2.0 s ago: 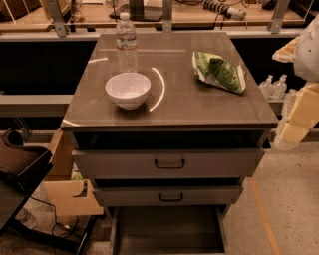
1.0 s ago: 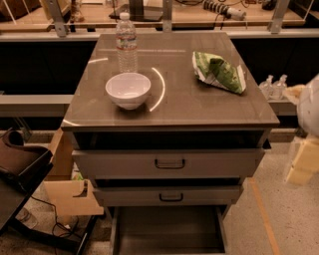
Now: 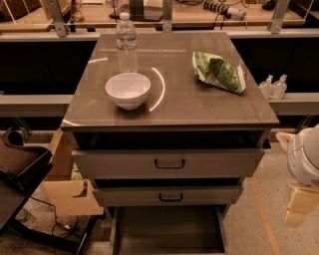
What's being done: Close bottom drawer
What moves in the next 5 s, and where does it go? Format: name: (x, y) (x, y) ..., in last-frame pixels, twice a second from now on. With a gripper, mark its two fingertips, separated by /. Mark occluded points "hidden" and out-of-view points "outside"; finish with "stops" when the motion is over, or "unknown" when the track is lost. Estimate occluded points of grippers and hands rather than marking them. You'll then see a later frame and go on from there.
robot gripper with yellow fingers: (277, 135)/(290, 224) (263, 150)/(273, 231) (254, 174)/(261, 247) (252, 192)/(260, 253) (253, 202)/(261, 253) (256, 211)/(265, 253) (258, 220)/(269, 253) (255, 230)/(265, 253) outside outside outside

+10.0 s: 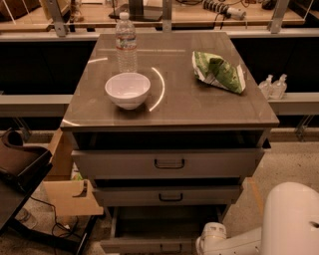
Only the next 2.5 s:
grey drawer with black handle: (168, 229) (167, 225) (167, 222) stops
robot gripper with yellow fingers: (196, 244)/(200, 253) (193, 234)/(197, 252) (189, 227)/(193, 243) (188, 225)/(192, 242) (187, 224)/(191, 240) (186, 224)/(190, 240)

